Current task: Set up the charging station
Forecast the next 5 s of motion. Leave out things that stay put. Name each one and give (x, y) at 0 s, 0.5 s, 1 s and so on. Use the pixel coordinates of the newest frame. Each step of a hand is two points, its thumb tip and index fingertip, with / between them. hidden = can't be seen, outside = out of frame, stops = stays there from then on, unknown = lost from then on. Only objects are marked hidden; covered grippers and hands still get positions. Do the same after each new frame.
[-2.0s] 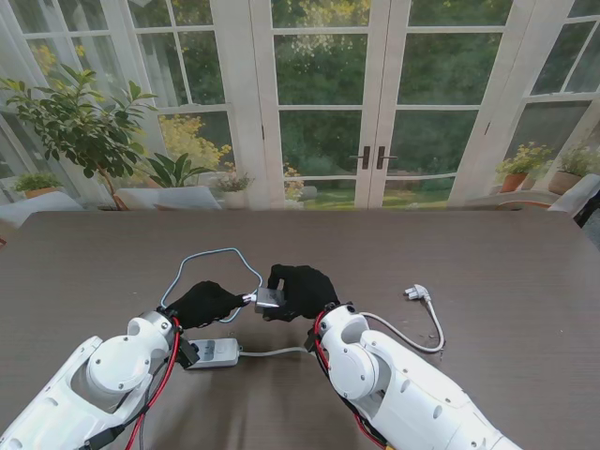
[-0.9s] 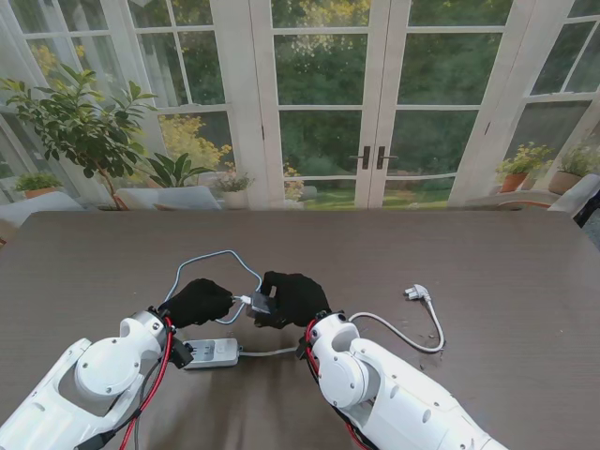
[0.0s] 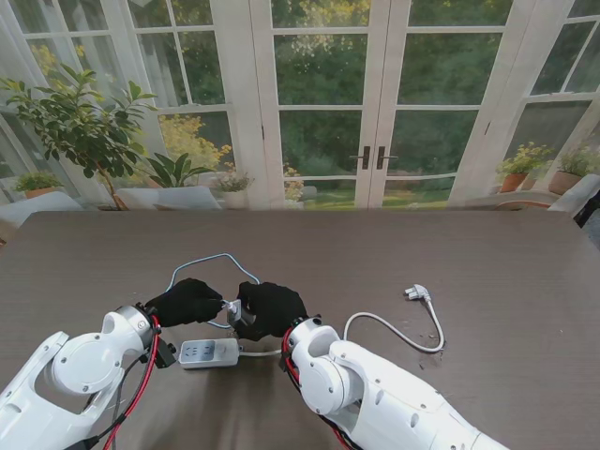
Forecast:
gray USB charger: (240, 314) (232, 316) (230, 317) (225, 319) (223, 320) (221, 322) (220, 323) (219, 323) (217, 325) (216, 328) (215, 329)
light blue USB cable: (210, 289) (209, 289) (208, 289) (207, 289) (206, 289) (205, 292) (203, 298) (198, 305) (195, 310) (194, 312) (191, 314)
left hand: (223, 304)/(221, 298) (223, 306)/(220, 300) (226, 307)/(218, 301) (219, 306)/(211, 301) (214, 291)/(206, 285) (207, 283)/(201, 277) (198, 307)/(201, 297) (190, 328)/(202, 313) (189, 343)/(204, 320) (190, 351)/(206, 325) (187, 355)/(202, 330)
right hand: (234, 329)/(242, 302) (225, 334)/(231, 304) (220, 336)/(227, 305) (218, 336)/(224, 307) (216, 337)/(222, 308) (215, 337)/(221, 309) (215, 339)/(221, 310) (215, 339)/(221, 311) (213, 340)/(219, 312) stops

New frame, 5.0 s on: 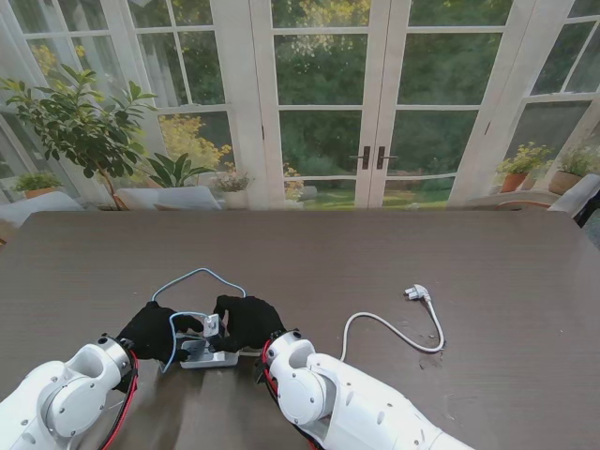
gray USB charger: (215, 329) (215, 330) (214, 331) (211, 332) (208, 334) (204, 336) (202, 337) (201, 339) stops
light blue USB cable: (191, 314) (190, 315) (189, 317) (185, 320) (183, 321) (181, 322) stops
left hand: (187, 355)/(202, 330) (187, 356)/(199, 334) (187, 358)/(197, 338) (187, 366)/(196, 340) stops
right hand: (211, 343)/(217, 316) (210, 344)/(217, 317) (209, 344)/(216, 318) (206, 346)/(213, 319) (203, 347)/(211, 321) (201, 349)/(209, 322) (199, 351)/(206, 323) (199, 352)/(205, 325) stops

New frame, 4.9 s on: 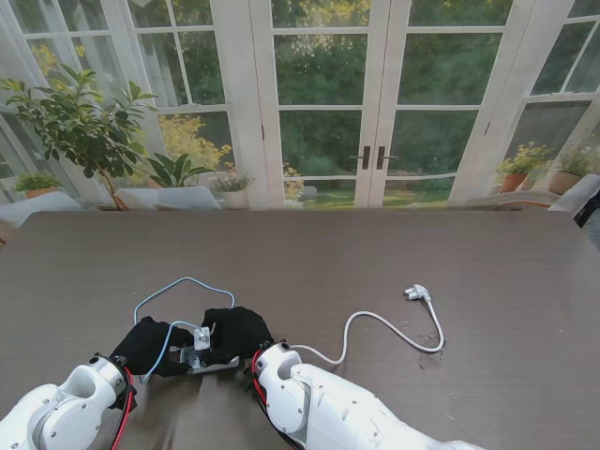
right hand: (201, 356)/(205, 328) (201, 359)/(205, 329) (202, 360)/(204, 329) (203, 361)/(204, 329) (207, 360)/(204, 329) (214, 357)/(212, 325) (222, 353)/(221, 319) (235, 352)/(228, 330) (245, 355)/(229, 345) (244, 359)/(222, 349) (241, 361)/(220, 350)

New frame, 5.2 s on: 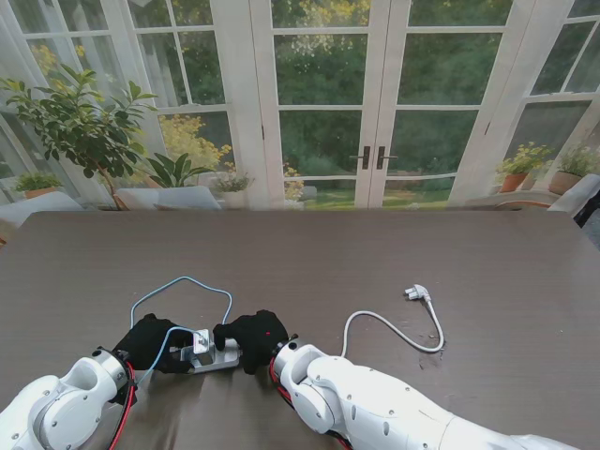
left hand: (191, 366)/(194, 341) (191, 366)/(194, 341) (192, 366)/(194, 341) (192, 366)/(194, 341) (192, 366)/(194, 341) (192, 364)/(195, 340) (189, 362)/(196, 337) (185, 356)/(193, 330) (182, 353)/(187, 322) (177, 348)/(183, 319) (174, 338)/(176, 309)
right hand: (241, 361)/(219, 350) (241, 361)/(220, 350) (241, 362)/(220, 352) (240, 361)/(218, 352) (240, 361)/(219, 352) (244, 352)/(243, 337) (247, 345)/(247, 328) (249, 341)/(251, 327) (251, 341)/(253, 328) (252, 340)/(254, 327) (255, 336)/(258, 323)

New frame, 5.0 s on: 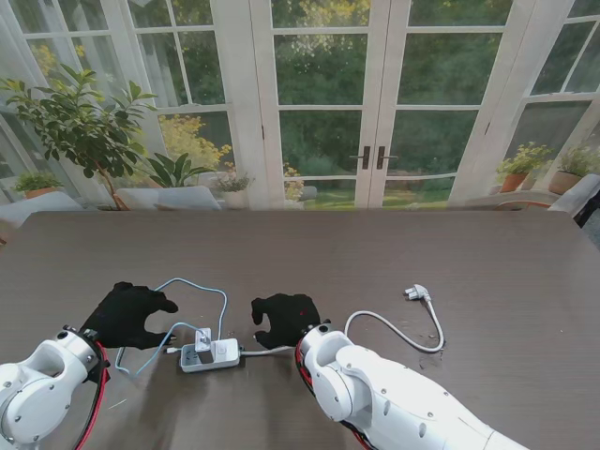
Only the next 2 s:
left hand: (174, 338)/(176, 309) (187, 307)/(186, 287) (198, 293)/(197, 271) (205, 291)/(204, 267) (210, 293)/(208, 269)
right hand: (255, 336)/(258, 323) (261, 318)/(268, 304) (286, 292)/(292, 276) (309, 289)/(316, 272) (323, 293)/(328, 276)

